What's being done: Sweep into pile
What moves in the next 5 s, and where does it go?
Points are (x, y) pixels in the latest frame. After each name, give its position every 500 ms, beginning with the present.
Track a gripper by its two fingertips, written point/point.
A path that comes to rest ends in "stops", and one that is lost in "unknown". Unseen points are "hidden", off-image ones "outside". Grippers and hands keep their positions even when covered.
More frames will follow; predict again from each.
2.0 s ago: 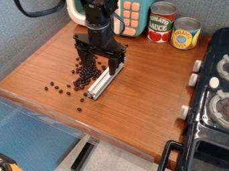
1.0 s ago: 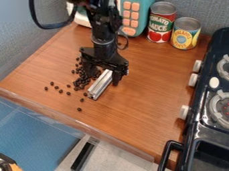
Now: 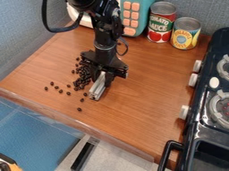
silver aluminum bar: (104, 77) (121, 68) (140, 56) (148, 63) (150, 58) (148, 52) (144, 50) (142, 51) (136, 53) (134, 48) (141, 50)
black robot gripper: (95, 82)/(107, 87) (113, 74)/(126, 78) (134, 64)/(148, 64) (145, 71)/(157, 69) (147, 66)/(159, 64) (146, 60)/(158, 58) (143, 59)/(154, 56) (141, 60)/(152, 57) (135, 62)/(146, 59) (133, 57)/(144, 53) (141, 59)/(152, 55)

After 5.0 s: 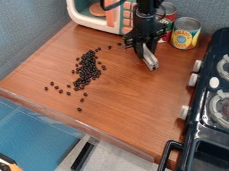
silver aluminum bar: (141, 50) (142, 51) (142, 50) (142, 51) (133, 50) (120, 46) (114, 43) (112, 41) (123, 45) (117, 49) (108, 54)
black robot gripper: (141, 59)/(152, 55) (142, 59)/(153, 56) (142, 59)/(153, 55) (142, 60)/(152, 56) (133, 59)/(143, 55) (121, 56)/(130, 51) (115, 52)/(124, 47) (112, 49)/(121, 44) (123, 51)/(132, 45) (118, 56)/(126, 50) (108, 60)/(116, 54)

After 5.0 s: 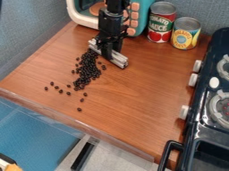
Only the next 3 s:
silver aluminum bar: (108, 54) (104, 58) (101, 63) (98, 67) (103, 65) (118, 56) (121, 57)
dark coffee beans: (86, 72) (84, 73) (83, 73) (81, 75) (79, 76) stops
black robot gripper: (108, 60)/(116, 54) (104, 65)/(113, 59) (101, 71)/(110, 65) (98, 75)/(107, 69) (103, 73)/(112, 67) (117, 64)/(127, 59) (116, 64)/(131, 61)

